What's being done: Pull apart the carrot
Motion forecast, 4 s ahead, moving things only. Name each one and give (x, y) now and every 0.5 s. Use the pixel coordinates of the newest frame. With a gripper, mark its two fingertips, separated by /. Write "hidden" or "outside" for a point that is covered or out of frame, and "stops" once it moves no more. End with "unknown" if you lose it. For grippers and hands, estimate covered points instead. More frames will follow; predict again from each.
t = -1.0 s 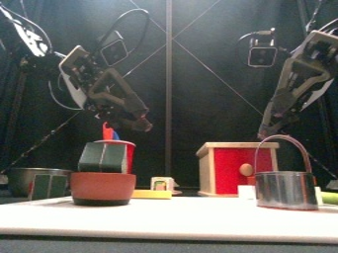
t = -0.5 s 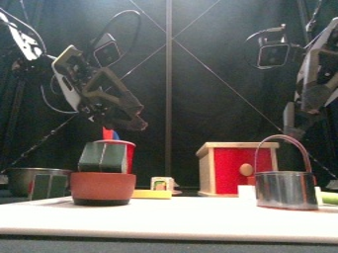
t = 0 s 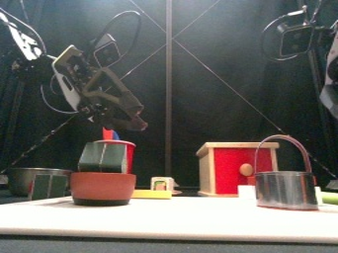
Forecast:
orange toy carrot: hidden hidden hidden hidden hidden (329, 116) (277, 98) (235, 89) (221, 91)
left gripper: (142, 109)/(146, 126) (140, 109)/(145, 128) (139, 110)/(145, 129) (139, 109)/(145, 129) (140, 108)/(145, 128) (145, 105)/(149, 126) (161, 93)/(164, 118) (184, 81)/(186, 111) (202, 73)/(202, 108)
right gripper: outside outside outside outside outside (325, 69)/(335, 62) (286, 60)/(292, 57) (252, 59)/(256, 57) (239, 63)/(243, 62)

